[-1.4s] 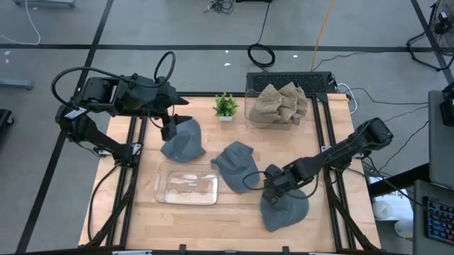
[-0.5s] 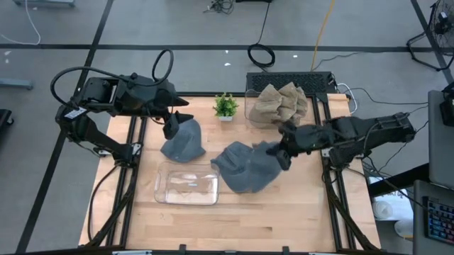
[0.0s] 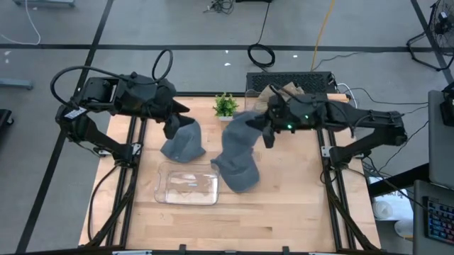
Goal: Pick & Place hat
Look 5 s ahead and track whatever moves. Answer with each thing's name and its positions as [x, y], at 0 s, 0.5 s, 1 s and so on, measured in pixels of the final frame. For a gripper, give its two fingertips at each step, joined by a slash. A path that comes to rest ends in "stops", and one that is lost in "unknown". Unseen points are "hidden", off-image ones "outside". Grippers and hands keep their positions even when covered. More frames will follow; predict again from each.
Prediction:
gray baseball cap: [240, 135] [232, 130] [224, 126] [215, 123] [208, 125] [200, 126] [188, 131] [172, 138] [172, 145] [170, 162] [170, 175]
robot's left gripper: [189, 110]/[194, 119] [192, 111]/[197, 118] [199, 114]/[200, 121] [209, 117]/[212, 124] [213, 124]/[213, 125] [208, 120]/[208, 120] [181, 107]/[182, 108] [163, 120]/[163, 121] [164, 136]/[164, 137] [167, 160]/[168, 161] [165, 174]/[165, 175]
robot's right gripper: [247, 123]/[247, 123] [229, 114]/[229, 114] [228, 108]/[228, 108] [227, 107]/[227, 107] [228, 108]/[228, 108] [230, 111]/[231, 109] [244, 111]/[247, 99] [254, 111]/[258, 99] [255, 112]/[258, 99] [258, 106]/[264, 94] [259, 104]/[264, 92]

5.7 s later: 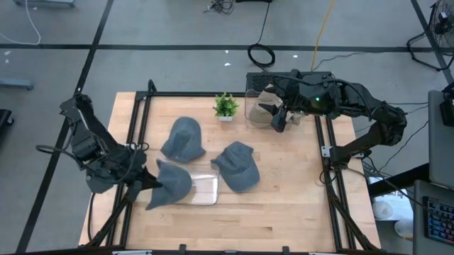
robot's left gripper: [162, 184]/[162, 185] [161, 175]/[161, 176] [161, 175]/[162, 178] [164, 163]/[168, 174] [163, 147]/[160, 160] [163, 125]/[159, 136] [163, 116]/[160, 127] [163, 117]/[161, 128] [163, 118]/[161, 129] [164, 119]/[162, 131] [165, 122]/[161, 135]
robot's right gripper: [259, 105]/[264, 92] [259, 105]/[264, 92] [258, 104]/[264, 92] [258, 108]/[263, 95] [257, 123]/[261, 110] [252, 156]/[253, 141] [253, 184]/[253, 171] [249, 199]/[249, 187] [248, 197]/[248, 187] [247, 185]/[247, 177] [245, 178]/[245, 177]

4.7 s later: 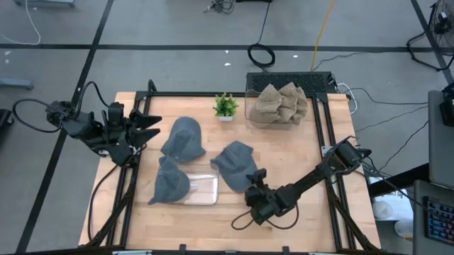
gray baseball cap: [236, 166] [234, 166] [235, 152] [236, 131] [232, 132] [224, 135] [220, 139] [219, 141] [214, 139] [193, 126] [196, 135]
robot's left gripper: [164, 119]/[162, 131] [165, 123]/[161, 136] [165, 123]/[161, 135] [165, 124]/[161, 135] [165, 122]/[160, 125] [175, 119]/[173, 119] [189, 120]/[190, 119] [207, 125]/[205, 123] [198, 122]/[198, 122] [188, 115]/[188, 115] [186, 124]/[186, 124]
robot's right gripper: [247, 181]/[247, 174] [246, 177]/[246, 177] [247, 163]/[247, 163] [251, 146]/[251, 146] [249, 145]/[249, 145] [241, 149]/[241, 149] [240, 152]/[240, 152] [240, 153]/[240, 153] [241, 153]/[241, 153] [246, 151]/[248, 147] [246, 144]/[250, 139]

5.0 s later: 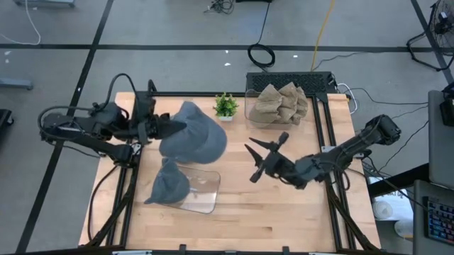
gray baseball cap: [196, 135] [186, 142] [186, 158] [186, 175] [185, 185] [183, 184] [179, 184] stops
robot's left gripper: [186, 124]/[186, 124] [181, 136]/[181, 136] [180, 158]/[180, 158] [180, 176]/[180, 176] [188, 182]/[188, 182] [186, 182]/[186, 182] [186, 185]/[187, 186] [182, 182]/[187, 187] [185, 170]/[188, 176] [183, 141]/[184, 153] [167, 107]/[173, 120]
robot's right gripper: [246, 144]/[250, 139] [242, 131]/[246, 125] [240, 126]/[243, 121] [247, 118]/[250, 114] [247, 119]/[250, 114] [247, 121]/[250, 116] [247, 122]/[250, 117] [245, 131]/[246, 125] [244, 136]/[245, 129] [244, 136]/[245, 129] [244, 131]/[246, 123]

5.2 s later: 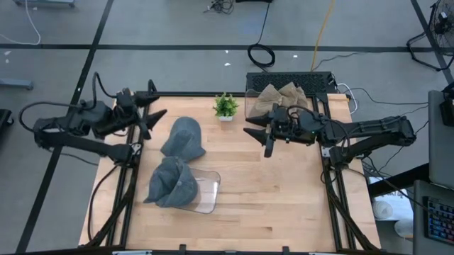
robot's left gripper: [162, 97]/[169, 110] [164, 78]/[175, 90] [177, 77]/[185, 87] [181, 83]/[187, 91] [183, 91]/[190, 96] [181, 106]/[187, 111] [185, 117]/[189, 124] [184, 117]/[189, 122] [184, 118]/[187, 124] [179, 132]/[180, 135] [179, 128]/[179, 128]

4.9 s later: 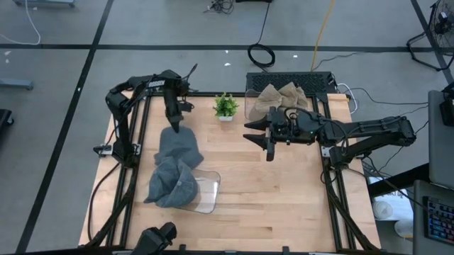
gray baseball cap: [179, 149] [189, 126] [200, 117] [221, 88] [245, 49] [257, 26] [257, 16] [244, 36] [226, 50] [235, 64] [237, 64]
robot's left gripper: [177, 132]/[177, 132] [182, 112]/[182, 112] [187, 107]/[187, 107] [196, 82]/[196, 82] [206, 49]/[206, 50] [201, 24]/[201, 25] [208, 38]/[208, 38] [203, 59]/[203, 60] [195, 76]/[195, 76] [204, 88]/[204, 88] [209, 87]/[209, 88]
robot's right gripper: [243, 134]/[245, 125] [243, 135]/[245, 126] [242, 132]/[246, 117] [243, 132]/[245, 118] [247, 123]/[247, 107] [261, 92]/[260, 77] [255, 78]/[254, 61] [254, 76]/[252, 58] [237, 93]/[233, 75] [231, 97]/[228, 80] [227, 94]/[227, 93]

